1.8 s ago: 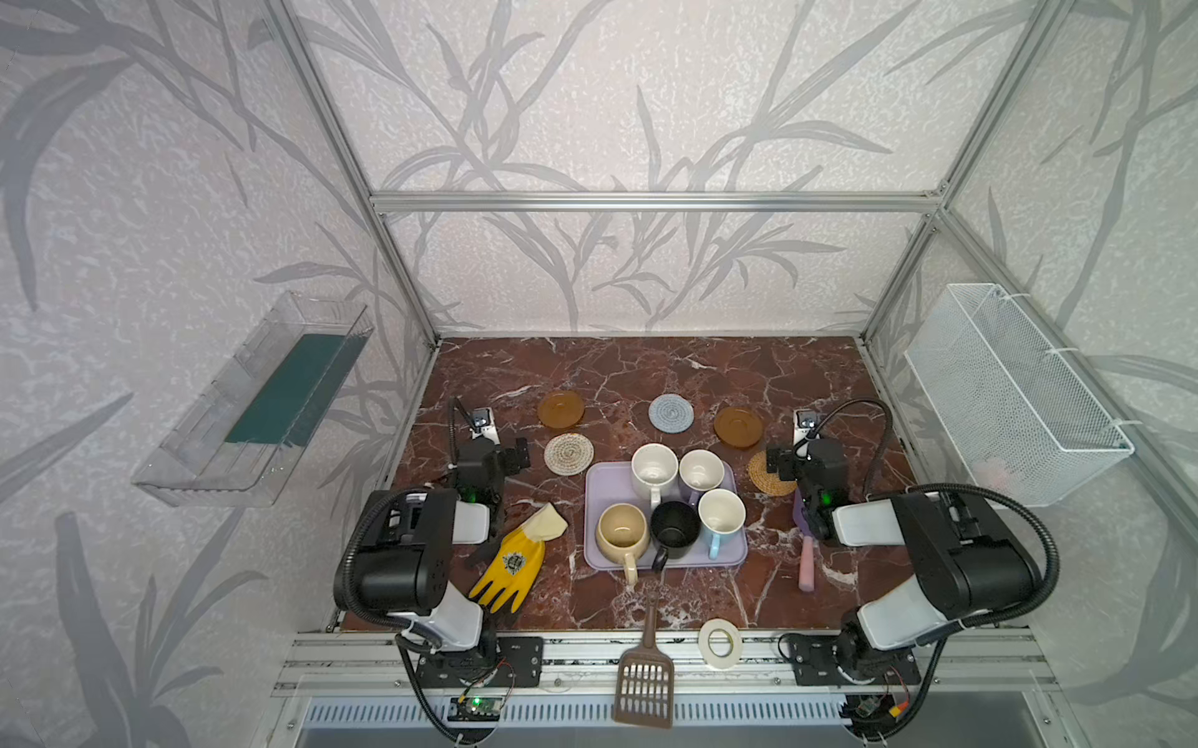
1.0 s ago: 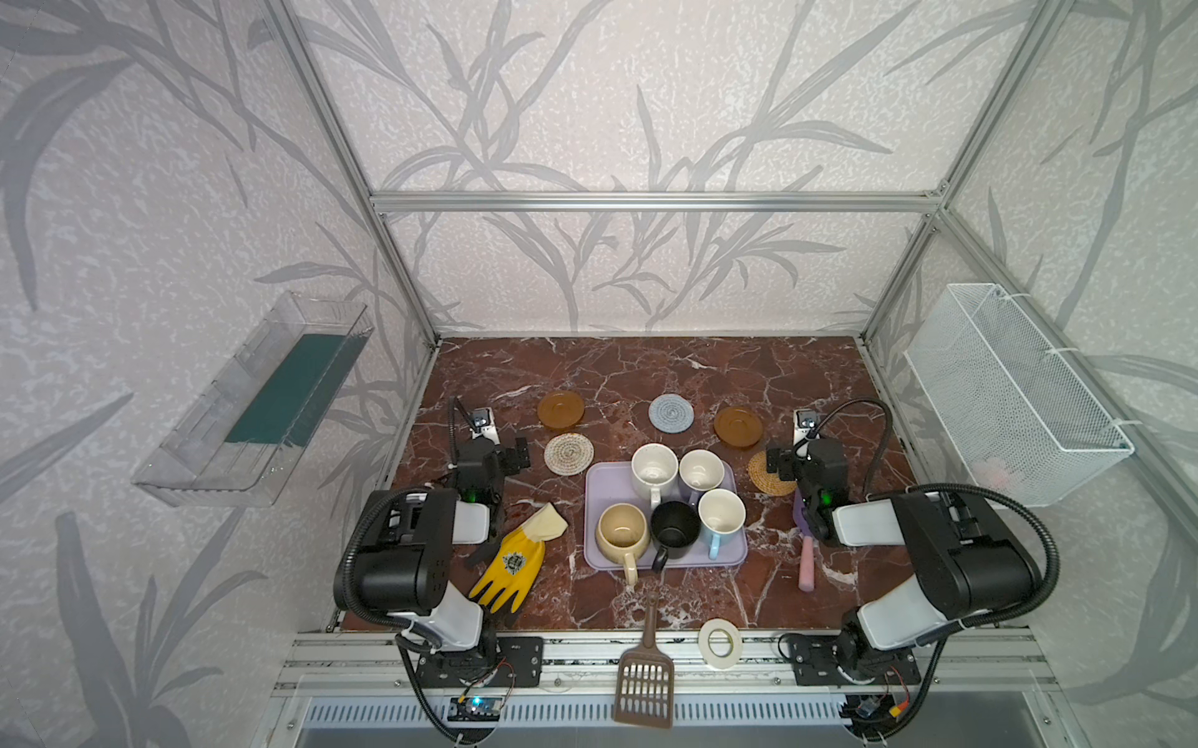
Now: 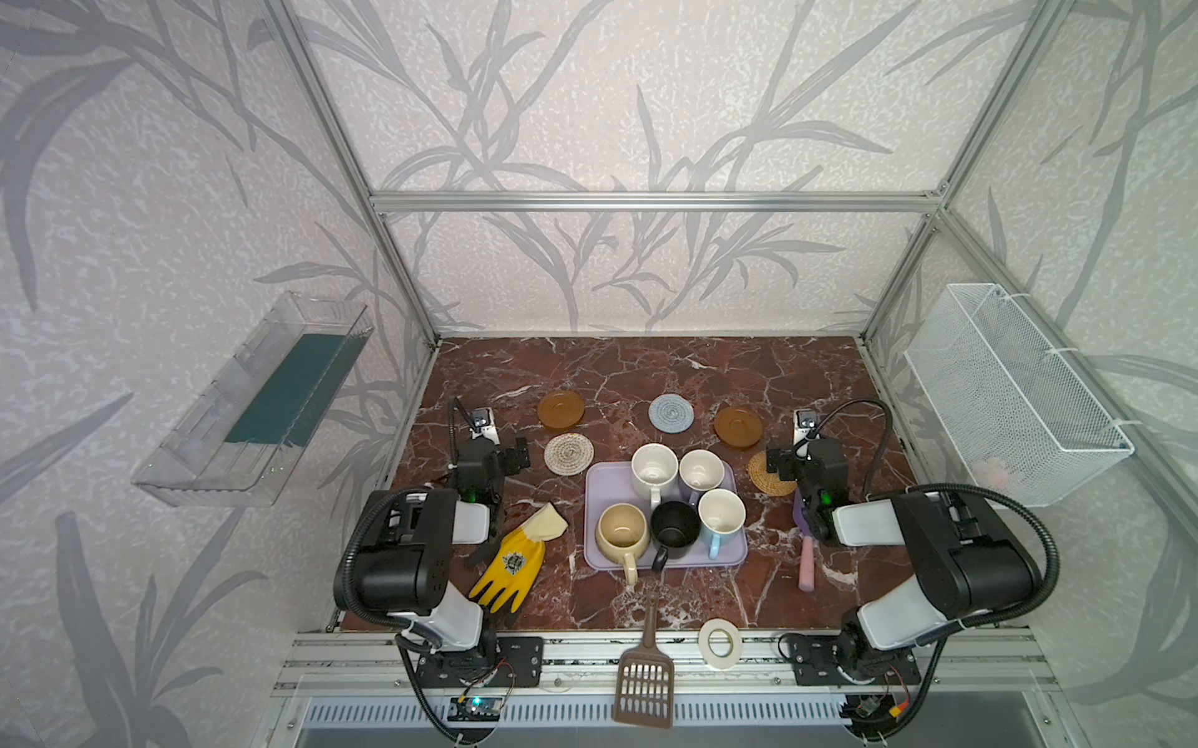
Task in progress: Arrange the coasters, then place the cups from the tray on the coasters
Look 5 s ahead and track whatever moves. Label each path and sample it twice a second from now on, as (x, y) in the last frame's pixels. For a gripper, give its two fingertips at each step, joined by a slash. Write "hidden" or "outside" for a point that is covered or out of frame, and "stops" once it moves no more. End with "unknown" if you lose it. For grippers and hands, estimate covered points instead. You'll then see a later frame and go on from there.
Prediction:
robot's left gripper: (472, 439)/(518, 433) (469, 433)/(515, 427) (451, 403)/(500, 388) (496, 418)/(537, 400) (523, 415)/(552, 403) (534, 419)/(559, 410) (546, 420)/(563, 415) (541, 423)/(565, 414) (535, 411)/(563, 401) (538, 458)/(564, 449) (549, 466)/(573, 461)
robot's right gripper: (773, 439)/(819, 437) (775, 433)/(823, 430) (788, 414)/(838, 415) (744, 427)/(787, 421) (712, 433)/(752, 428) (670, 433)/(708, 426) stops

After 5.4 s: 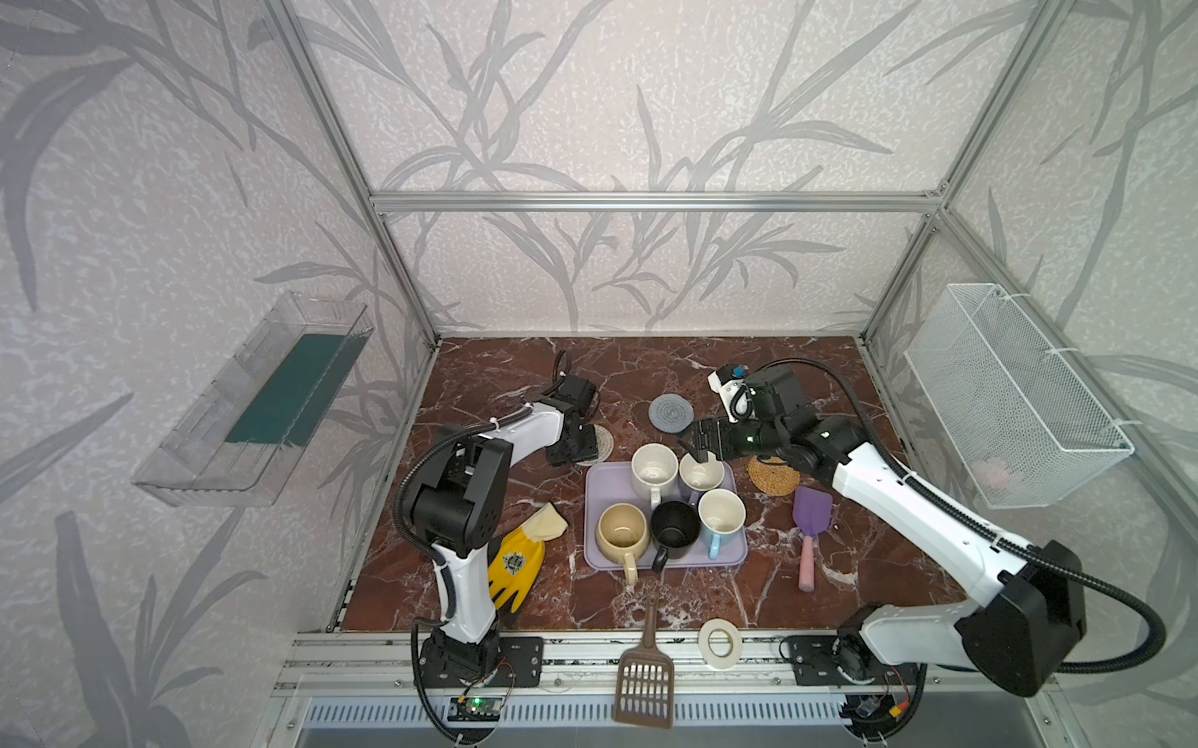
cream woven coaster: (590, 445) (608, 430) (614, 419) stops
robot's left gripper: (569, 459)/(591, 455) (590, 439)/(608, 436) (595, 426)/(610, 423) (594, 421)/(610, 418) (586, 390)/(615, 384) (593, 388)/(637, 379) (600, 402)/(642, 393) (607, 405)/(647, 394) (607, 410)/(647, 399) (605, 413)/(645, 402) (600, 406)/(640, 391)
robot's right gripper: (677, 439)/(716, 432) (678, 438)/(717, 431) (685, 439)/(724, 433) (687, 437)/(727, 433) (694, 419)/(734, 416) (685, 410)/(721, 405) (673, 410)/(697, 406) (674, 421)/(694, 416) (675, 423)/(694, 417) (673, 422)/(696, 416) (685, 390)/(727, 381)

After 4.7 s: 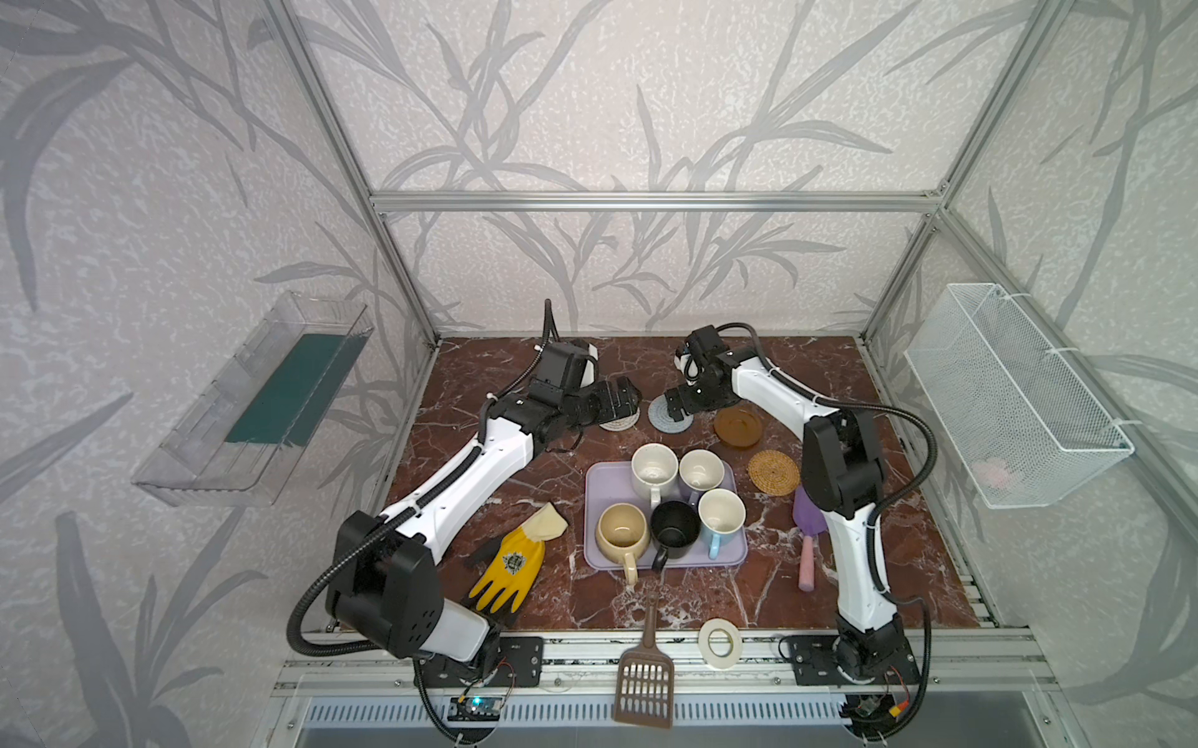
robot's left gripper: (602, 409)/(642, 397) (604, 406)/(644, 392) (629, 394)/(669, 383) (646, 390)/(685, 381) (649, 395)/(689, 386) (650, 395)/(689, 386) (649, 396)/(688, 387) (646, 400)/(686, 392) (636, 393)/(678, 387) (618, 424)/(659, 419) (625, 443)/(663, 436)
robot's right gripper: (669, 413)/(706, 403) (694, 402)/(737, 394) (717, 415)/(759, 414) (744, 427)/(773, 429) (743, 426)/(764, 427) (738, 419)/(756, 419) (727, 411)/(745, 411) (726, 410)/(746, 409) (722, 393)/(765, 389) (752, 430)/(800, 428) (748, 468)/(780, 470)

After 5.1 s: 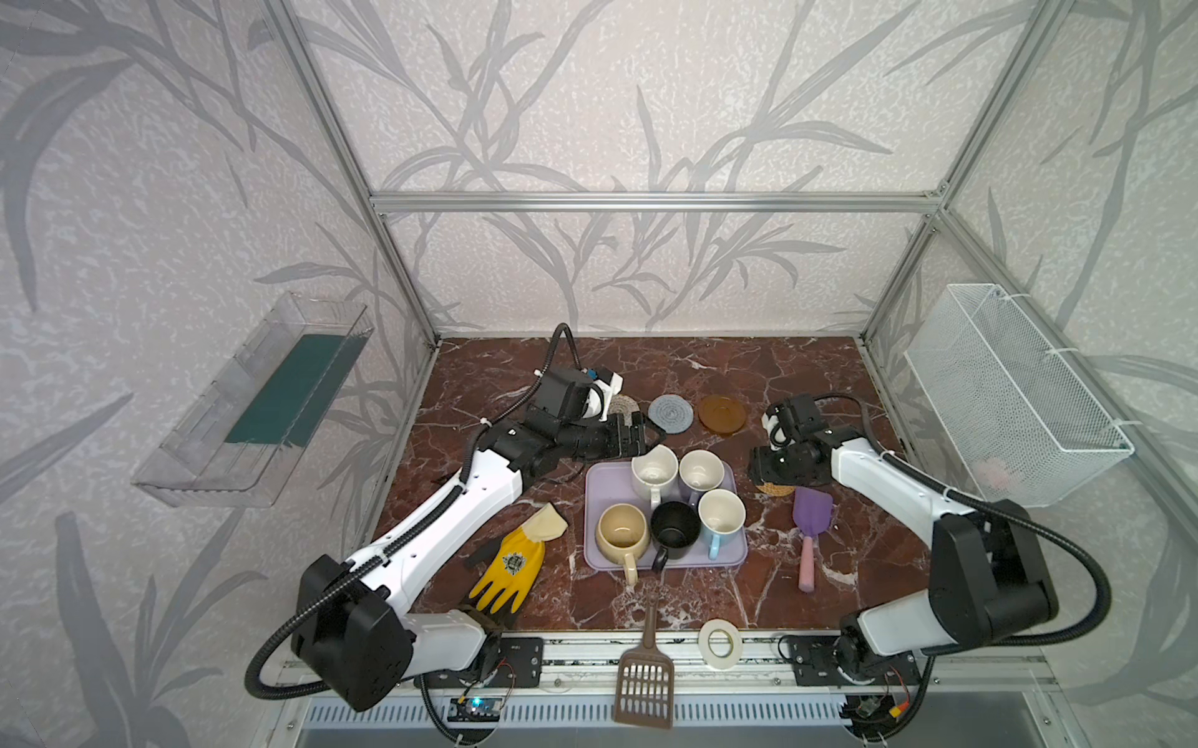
tan rattan coaster: (773, 473) (773, 469) (773, 463) (775, 447) (775, 437) (775, 435) (775, 431) (777, 434) (777, 433) (775, 427) (773, 423)
robot's right gripper: (748, 473)/(776, 474) (751, 483)/(773, 483) (752, 469)/(770, 469) (754, 453)/(771, 453) (756, 437)/(772, 437) (755, 434)/(770, 434) (755, 429)/(770, 429) (758, 429)/(774, 430) (769, 442)/(787, 444) (767, 434)/(785, 436) (766, 429)/(783, 430)

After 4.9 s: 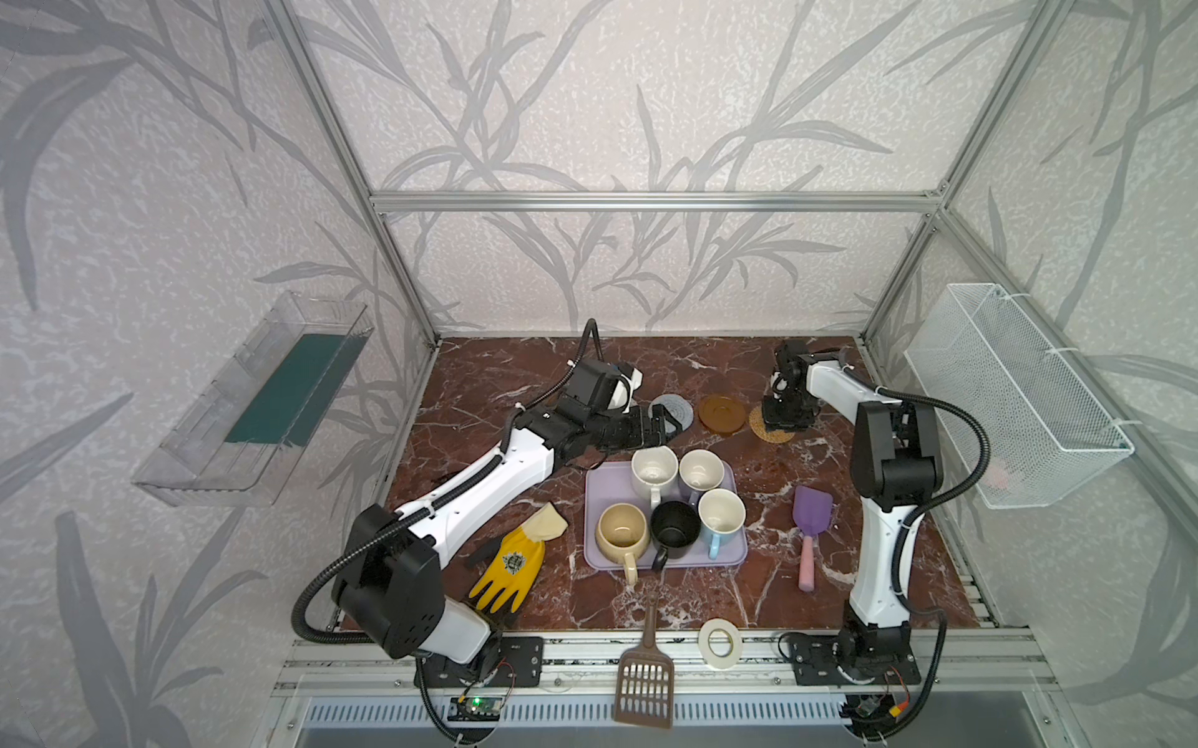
robot's left gripper: (644, 437)/(682, 430) (640, 438)/(679, 430) (620, 441)/(659, 435) (621, 479)/(652, 478) (629, 488)/(652, 488) (640, 490)/(662, 491) (641, 493)/(662, 494) (641, 491)/(660, 492) stops
robot's right gripper: (766, 430)/(783, 431) (764, 426)/(782, 427) (758, 406)/(801, 411) (737, 431)/(776, 434) (734, 467)/(772, 466) (740, 472)/(780, 472) (739, 476)/(779, 476) (734, 476)/(773, 476) (725, 471)/(761, 471) stops

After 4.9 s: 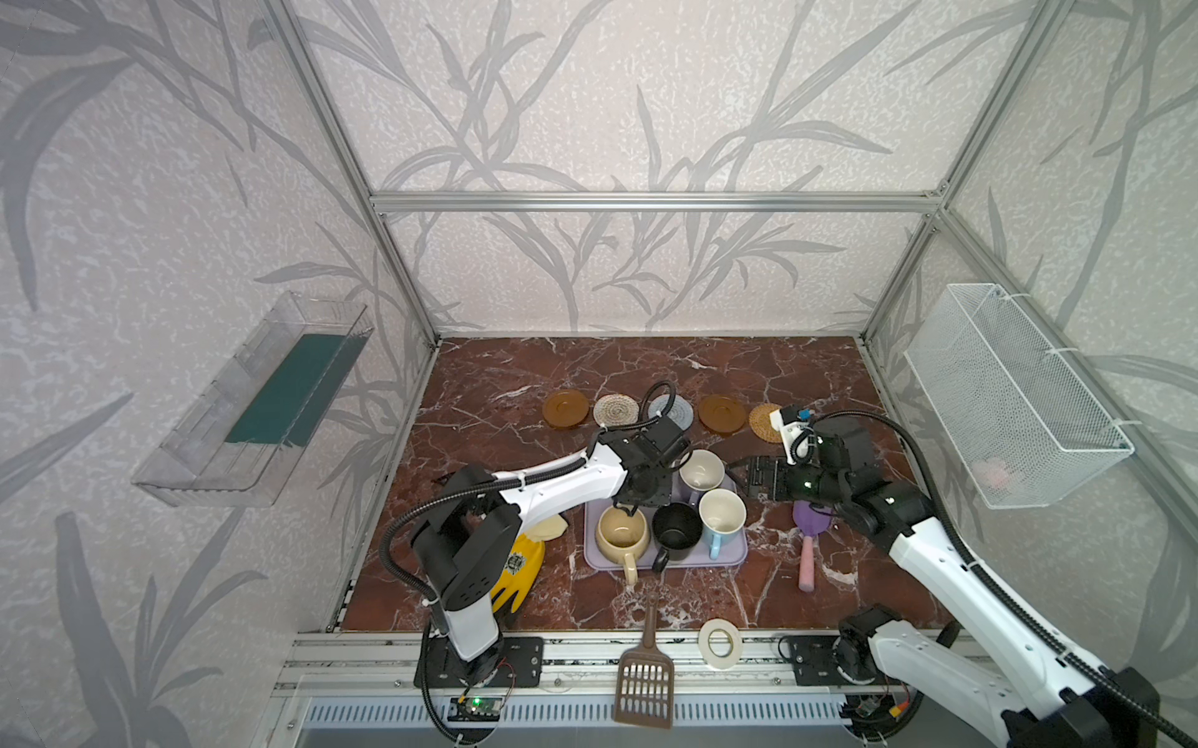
white ceramic mug: hidden hidden (633, 438) (608, 420) (565, 395) hidden hidden hidden hidden (562, 396) (562, 396)
robot's left gripper: (644, 493)/(652, 493) (641, 482)/(650, 482) (635, 465)/(643, 465) (594, 444)/(603, 443) (561, 418)/(569, 417) (559, 405)/(566, 405) (558, 404)/(565, 404) (557, 409)/(565, 409) (553, 412)/(567, 411) (536, 406)/(574, 402) (535, 400)/(582, 390)
robot's right gripper: (726, 470)/(762, 470) (721, 470)/(756, 469) (704, 471)/(738, 465) (675, 447)/(709, 443) (641, 429)/(676, 429) (633, 433)/(668, 434) (632, 436)/(666, 436) (632, 436)/(666, 436) (632, 436)/(666, 436) (636, 442)/(672, 440) (674, 454)/(717, 447)

